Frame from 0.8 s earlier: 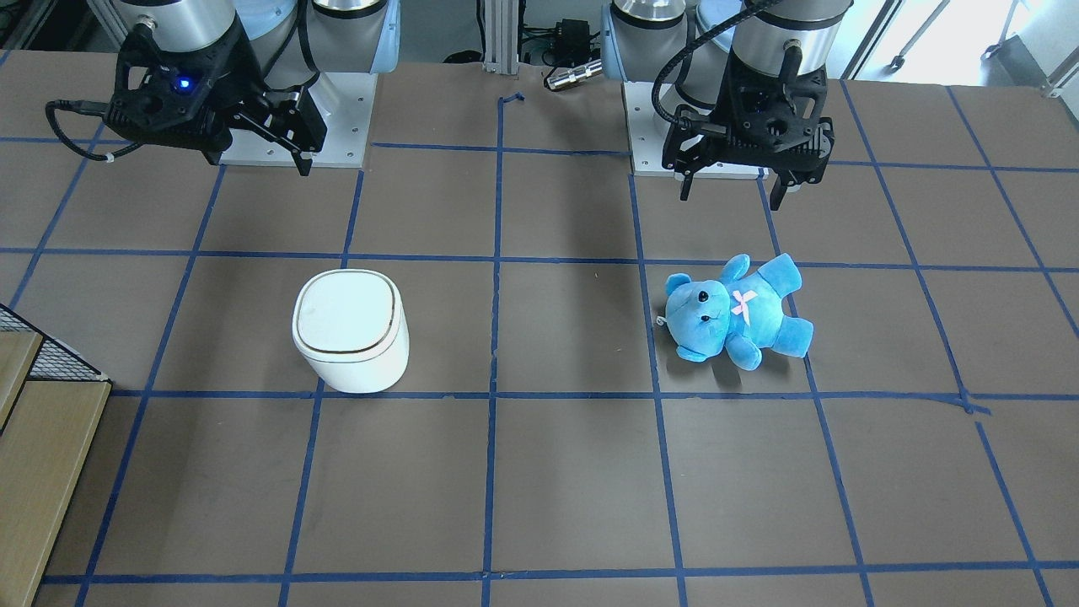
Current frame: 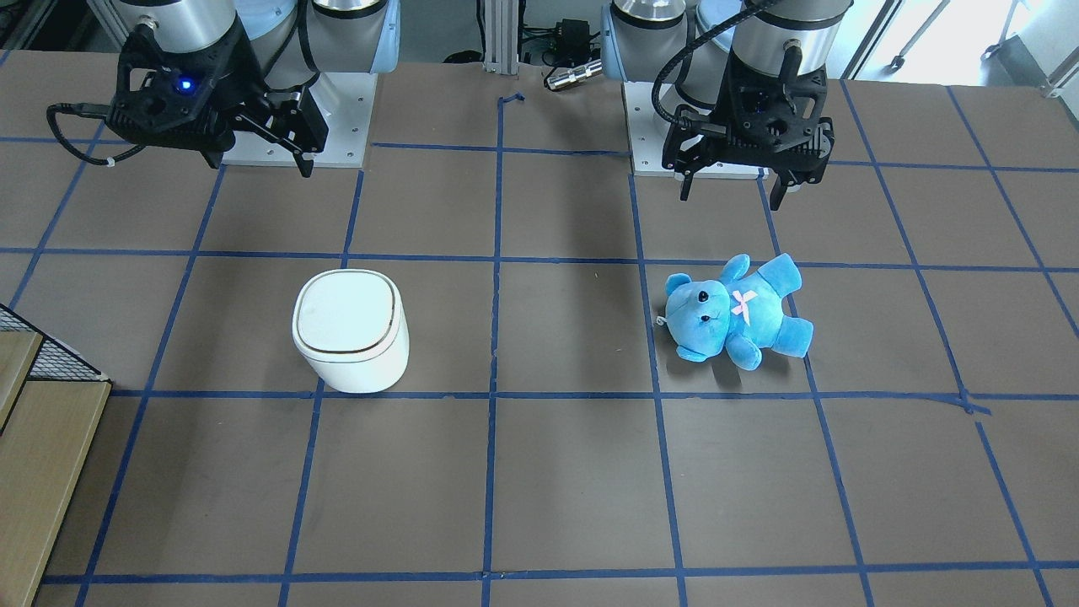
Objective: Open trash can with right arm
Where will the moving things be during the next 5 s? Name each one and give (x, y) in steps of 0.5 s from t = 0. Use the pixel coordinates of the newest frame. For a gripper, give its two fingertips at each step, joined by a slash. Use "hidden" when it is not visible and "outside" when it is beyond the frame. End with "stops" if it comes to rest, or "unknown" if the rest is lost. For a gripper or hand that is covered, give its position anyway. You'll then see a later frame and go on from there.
robot's right gripper: (304, 171)/(221, 161) (304, 174)/(220, 166) (301, 174)/(216, 165) (301, 174)/(217, 165) (303, 174)/(219, 165) (303, 175)/(219, 167) (302, 178)/(218, 170) (298, 187)/(229, 181) (274, 211)/(274, 211) (291, 247)/(290, 247) (303, 275)/(303, 275)

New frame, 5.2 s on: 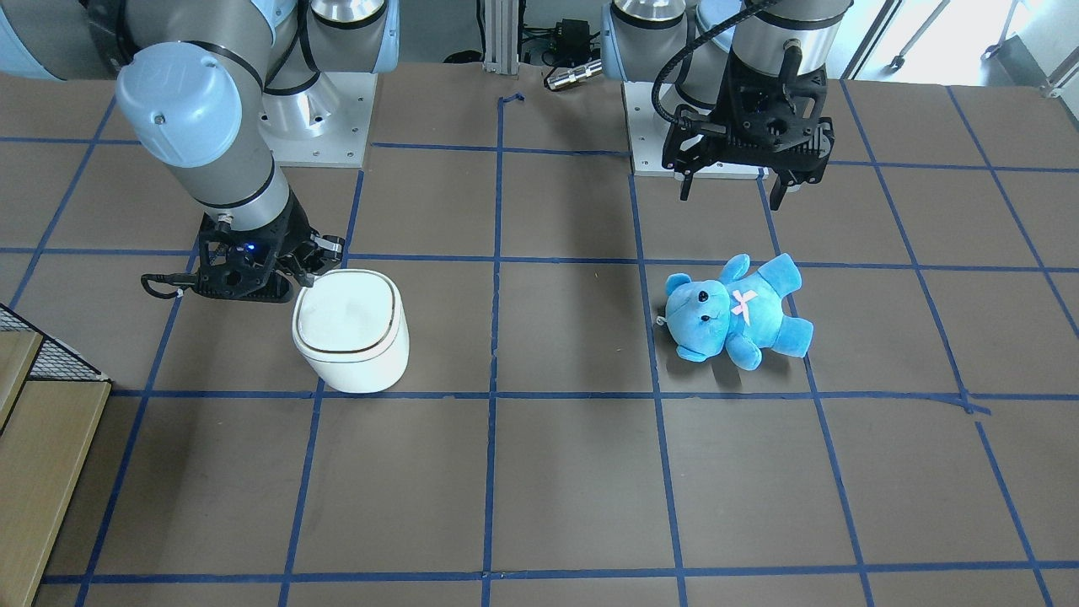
robot's right gripper: (305, 278)/(305, 278) (310, 289)/(310, 289) (313, 295)/(312, 295) (314, 297)/(314, 297) (314, 298)/(313, 298) (308, 298)/(283, 296) (306, 269)/(223, 262) (299, 230)/(212, 223) (302, 206)/(216, 199) stops

